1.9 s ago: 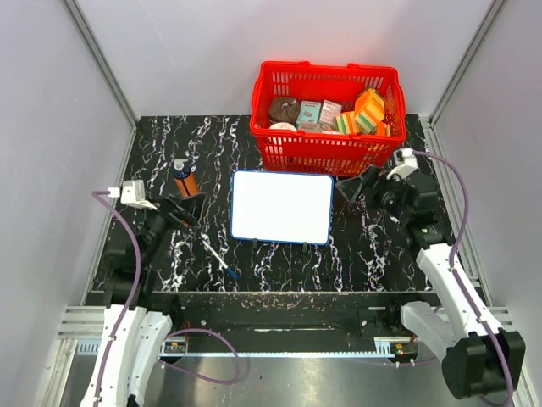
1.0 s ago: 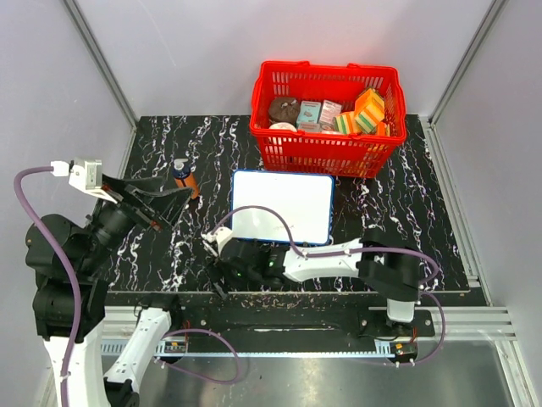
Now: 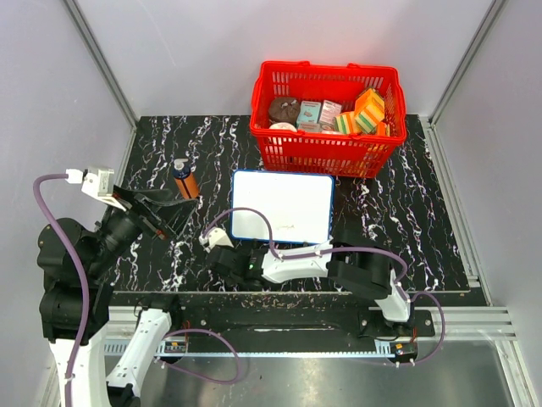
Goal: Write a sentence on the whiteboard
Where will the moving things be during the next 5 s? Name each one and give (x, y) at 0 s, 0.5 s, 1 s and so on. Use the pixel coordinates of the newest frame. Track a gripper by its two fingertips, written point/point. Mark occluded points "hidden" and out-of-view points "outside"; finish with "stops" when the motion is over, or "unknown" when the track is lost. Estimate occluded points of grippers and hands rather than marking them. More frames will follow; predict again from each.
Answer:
white marker with blue cap: hidden (229, 260) hidden (285, 193) (286, 201) (293, 212) (290, 215) (283, 209) (275, 205) (274, 201) (275, 206)
robot's left gripper: (171, 188)/(196, 196) (162, 190)/(190, 199) (158, 191)/(190, 204) (206, 191)/(230, 208) (255, 186)/(267, 219) (276, 185)/(279, 216) (283, 202)/(283, 204) (278, 202)/(279, 204) (268, 212)/(268, 213) (280, 213)/(280, 214) (286, 219)/(287, 220)
robot's right gripper: (227, 272)/(230, 270) (238, 271)/(238, 271) (252, 240)/(252, 240) (294, 208)/(294, 208) (296, 212)/(296, 212) (301, 220)/(301, 220) (303, 219)/(303, 219) (307, 202)/(318, 197) (318, 196)/(336, 189) (313, 213)/(321, 197) (273, 214)/(275, 200)

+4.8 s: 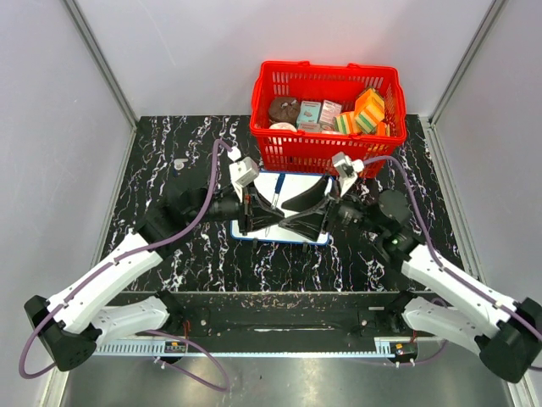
white marker with blue cap: (274, 204) (275, 210) (278, 206) (278, 203) (276, 205) (281, 213) (282, 212) (284, 215) (305, 206) (321, 200) (327, 198)
robot's left gripper: (285, 216)/(285, 217) (287, 223)/(287, 224) (283, 223)/(285, 237) (283, 235)/(283, 235) (275, 235)/(275, 236) (277, 246)/(277, 247) (277, 247)/(277, 248) (278, 241)/(278, 255) (255, 217)/(264, 231) (222, 208)/(233, 204) (221, 199)/(231, 196)
robot's right gripper: (280, 221)/(282, 204) (272, 206)/(272, 196) (272, 201)/(272, 201) (277, 200)/(277, 197) (286, 231)/(286, 205) (279, 223)/(277, 207) (275, 218)/(274, 211) (274, 214)/(274, 213) (304, 196)/(304, 196) (319, 194)/(319, 194) (327, 194)/(327, 194)

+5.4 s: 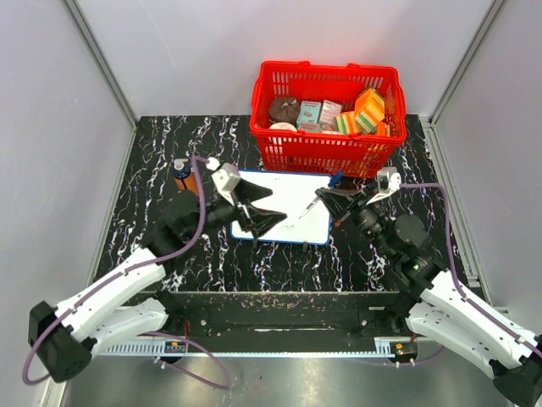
white marker with blue cap: (321, 195) (326, 192) (322, 191) (313, 192) (307, 202) (303, 210) (303, 212) (307, 214) (321, 205) (338, 198) (337, 198)
robot's left gripper: (274, 193)/(287, 213) (306, 205)/(313, 214) (308, 211)/(308, 211) (298, 210)/(299, 211) (284, 220)/(285, 220) (285, 228)/(285, 228) (286, 229)/(286, 230) (279, 212)/(291, 243) (237, 185)/(254, 193) (227, 203)/(246, 197) (234, 195)/(249, 195)
robot's right gripper: (320, 189)/(320, 189) (322, 190)/(322, 190) (313, 200)/(322, 194) (306, 214)/(320, 199) (303, 215)/(311, 202) (300, 213)/(302, 203) (298, 209)/(299, 206) (302, 210)/(302, 209) (324, 199)/(325, 198) (337, 191)/(338, 191) (336, 193)/(337, 192)

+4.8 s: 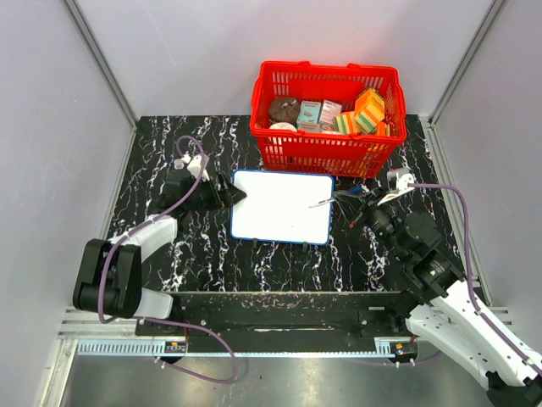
white marker with blue cap: (336, 198) (338, 199) (337, 201) (335, 203) (336, 204) (336, 204) (336, 204) (322, 202) (309, 199) (295, 194) (283, 196)
blue-framed whiteboard: (282, 207) (286, 208) (290, 208) (284, 210) (285, 211) (294, 209) (300, 209) (296, 209) (291, 212) stops
robot's left gripper: (227, 197)/(245, 194) (245, 199)/(252, 200) (253, 205)/(253, 205) (246, 209)/(246, 209) (244, 211)/(245, 211) (254, 206)/(256, 206) (261, 205)/(262, 206) (257, 209)/(259, 210) (253, 218)/(254, 219) stops
robot's right gripper: (336, 192)/(337, 192) (337, 194)/(338, 193) (337, 194)/(338, 194) (335, 196)/(337, 196) (336, 198)/(337, 197) (336, 198)/(337, 198) (337, 198)/(338, 198) (320, 196)/(321, 195) (308, 194)/(309, 193) (294, 189)/(295, 188) (280, 191)/(281, 190)

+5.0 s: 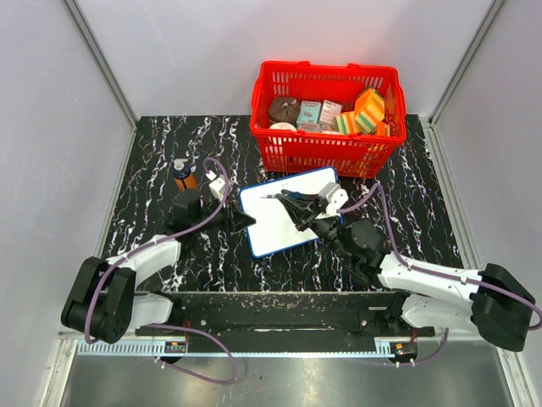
white marker with blue cap: (282, 196) (290, 190) (298, 185) (285, 185) (283, 186) (271, 199) (273, 194) stops
robot's right gripper: (280, 191)/(281, 190) (288, 184)/(289, 183) (298, 180)/(299, 179) (284, 179)/(285, 178) (283, 181)/(283, 180) (268, 195)/(269, 194) (271, 190)/(272, 189) (269, 192)/(270, 191) (269, 192)/(270, 191) (271, 190)/(272, 189) (273, 188)/(274, 187)

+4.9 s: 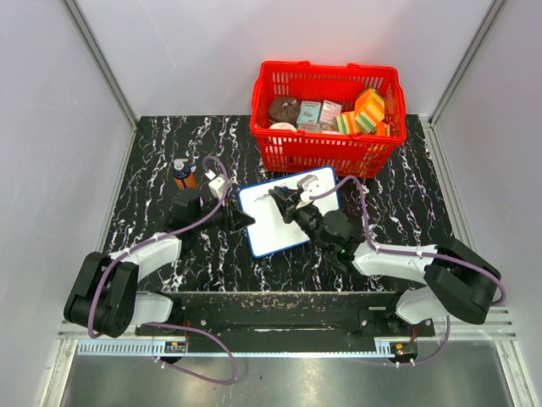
robot's right gripper: (273, 188)/(274, 187) (272, 188)/(273, 187) (269, 192)/(270, 191) (268, 192)/(269, 191) (268, 190)/(270, 190) (268, 191)/(269, 190) (268, 193)/(269, 193) (268, 196)/(270, 195) (268, 198)/(269, 197) (279, 189)/(280, 189) (276, 192)/(277, 191)

